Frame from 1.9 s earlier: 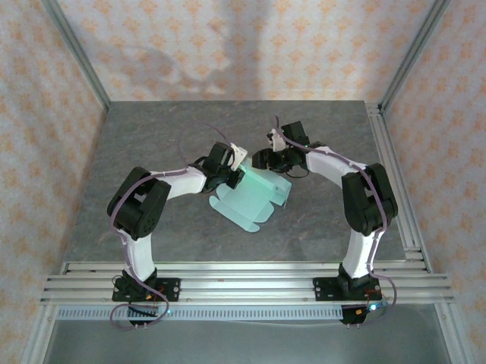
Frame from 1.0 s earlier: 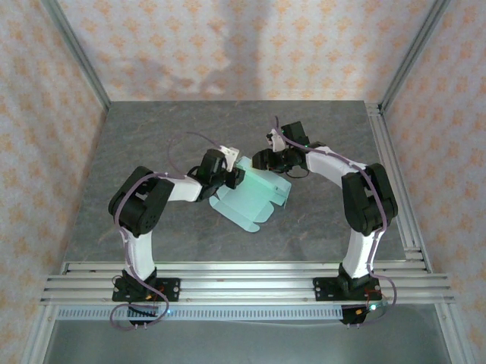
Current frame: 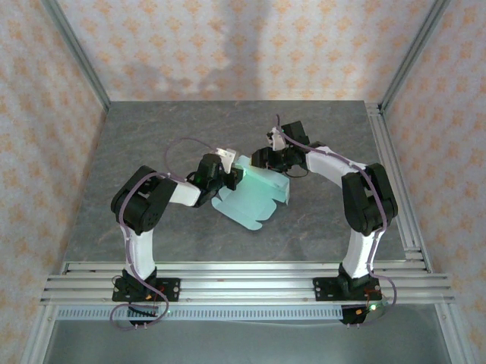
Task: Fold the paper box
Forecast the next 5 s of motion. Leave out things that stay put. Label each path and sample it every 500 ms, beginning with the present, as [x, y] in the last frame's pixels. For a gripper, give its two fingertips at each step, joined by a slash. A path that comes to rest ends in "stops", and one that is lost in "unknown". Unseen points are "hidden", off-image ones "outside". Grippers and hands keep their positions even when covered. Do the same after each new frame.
mint green paper box: [253, 190] [256, 186] [259, 184] [256, 179] [256, 169] [257, 158] [255, 141] stops
robot's left gripper: [241, 170]/[242, 170] [243, 168]/[244, 169] [248, 166]/[249, 167] [249, 158]/[249, 159] [247, 154]/[248, 155] [245, 146]/[246, 146] [239, 135]/[240, 135] stops
robot's right gripper: [252, 164]/[261, 166] [265, 152]/[274, 156] [266, 152]/[274, 157] [256, 155]/[260, 158] [255, 150]/[261, 154] [279, 144]/[286, 150] [292, 149]/[301, 154] [277, 145]/[282, 148] [276, 134]/[281, 137] [272, 134]/[276, 136] [274, 133]/[275, 134]

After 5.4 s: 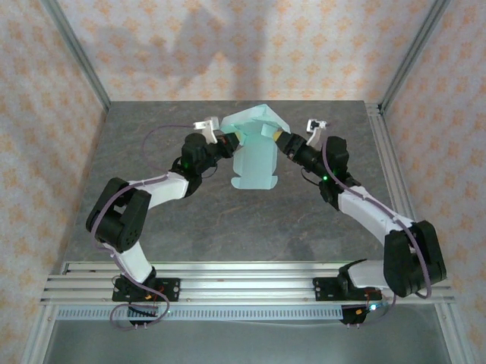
mint green paper box: [255, 141] [248, 140] [244, 144] [241, 149] stops
robot's left gripper: [238, 134]/[238, 134] [224, 132]/[225, 132] [218, 138]/[219, 138] [215, 139]/[216, 139] [216, 140]/[217, 140] [215, 141]/[216, 141] [215, 144]/[216, 144] [222, 146]/[222, 146] [226, 140]/[227, 140] [226, 144]/[227, 143] [224, 146]/[225, 146]
robot's right gripper: [275, 135]/[279, 138] [286, 127]/[297, 132] [243, 115]/[257, 116] [246, 115]/[259, 117] [249, 119]/[255, 120] [246, 120]/[255, 121] [272, 116]/[285, 117] [277, 124]/[288, 124] [263, 134]/[271, 133] [258, 138]/[265, 136] [256, 137]/[261, 135]

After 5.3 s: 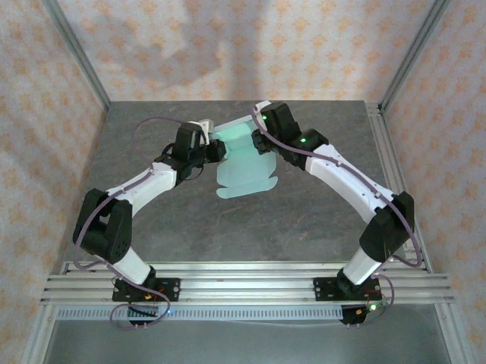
mint green paper box: [244, 152] [246, 151] [248, 152] [248, 152] [248, 152] [248, 154] [248, 154] [246, 152] [248, 152] [250, 156] [252, 168]
robot's left gripper: [224, 147]/[225, 147] [224, 148]/[225, 148] [225, 150]/[226, 149] [226, 150]/[226, 150] [226, 150]/[226, 150] [226, 152]/[227, 152] [227, 151]/[227, 151] [228, 146]/[228, 146] [229, 145]/[230, 145] [234, 147]/[235, 147] [246, 149]/[246, 149]
robot's right gripper: [258, 135]/[261, 133] [260, 132]/[263, 130] [263, 133]/[266, 131] [263, 134]/[267, 131] [263, 132]/[267, 130] [265, 131]/[266, 130] [265, 129]/[266, 129] [253, 141]/[270, 131] [259, 142]/[280, 132] [290, 122]/[304, 124] [260, 143]/[268, 144]

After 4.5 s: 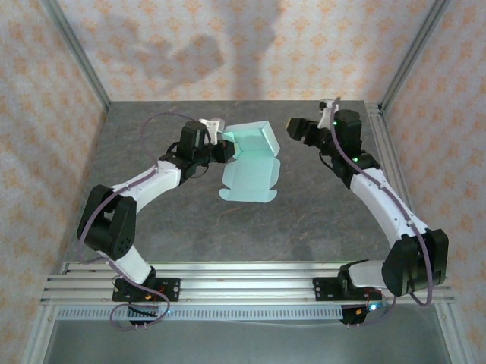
mint green paper box: [250, 156] [252, 168] [249, 167] [247, 167] [246, 167] [233, 186] [228, 198] [229, 197] [230, 195] [241, 188] [255, 179]
robot's left gripper: [234, 147]/[235, 147] [246, 149]/[246, 149] [248, 147]/[248, 147] [248, 149]/[248, 150] [234, 155]/[235, 155] [214, 174]/[215, 175] [207, 189]/[213, 192] [202, 179]/[220, 188] [181, 150]/[210, 155] [166, 148]/[197, 150] [176, 151]/[205, 154]
robot's right gripper: [289, 122]/[304, 124] [261, 143]/[269, 144] [257, 144]/[264, 144] [257, 146]/[267, 144] [282, 133]/[295, 135] [288, 133]/[303, 135] [290, 135]/[306, 137] [286, 141]/[302, 141] [248, 160]/[265, 155] [230, 181]/[247, 173] [267, 173]/[286, 170]

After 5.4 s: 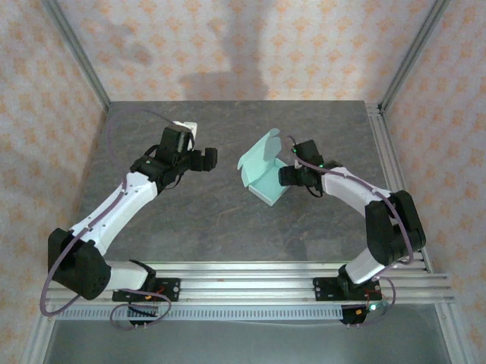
mint green paper box: [267, 171] [267, 171] [261, 175] [260, 175] [260, 175] [259, 177] stops
robot's left gripper: [183, 150]/[211, 153] [187, 156]/[214, 158] [185, 155]/[213, 156] [197, 152]/[220, 155] [201, 152]/[224, 156] [201, 152]/[225, 156] [202, 152]/[225, 157] [216, 152]/[232, 160] [225, 159]/[231, 165] [229, 161]/[231, 164] [230, 162]/[230, 162]
robot's right gripper: [285, 177]/[305, 175] [285, 165]/[296, 166] [280, 180]/[289, 182] [287, 160]/[304, 160] [282, 148]/[291, 142] [283, 158]/[286, 155] [285, 158]/[285, 158] stops

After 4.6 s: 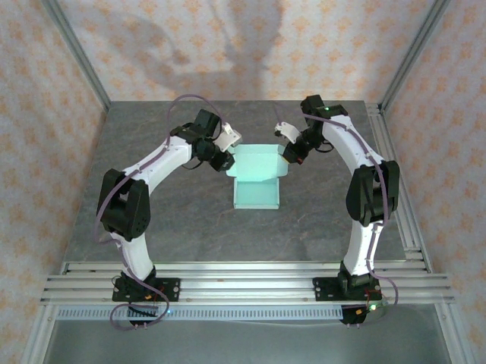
mint green paper box: [257, 178] [256, 178] [256, 178] [257, 177] [257, 177] [258, 176] [258, 171] [261, 166] [264, 161] [264, 160] [264, 165]
robot's left gripper: [228, 161]/[232, 164] [230, 162]/[230, 162] [230, 162]/[230, 162] [231, 162]/[231, 162] [231, 162]/[231, 162] [231, 162]/[231, 162] [233, 158]/[233, 158] [240, 154]/[240, 154] [245, 151]/[245, 151] [246, 154]/[246, 154] [245, 157]/[245, 157]

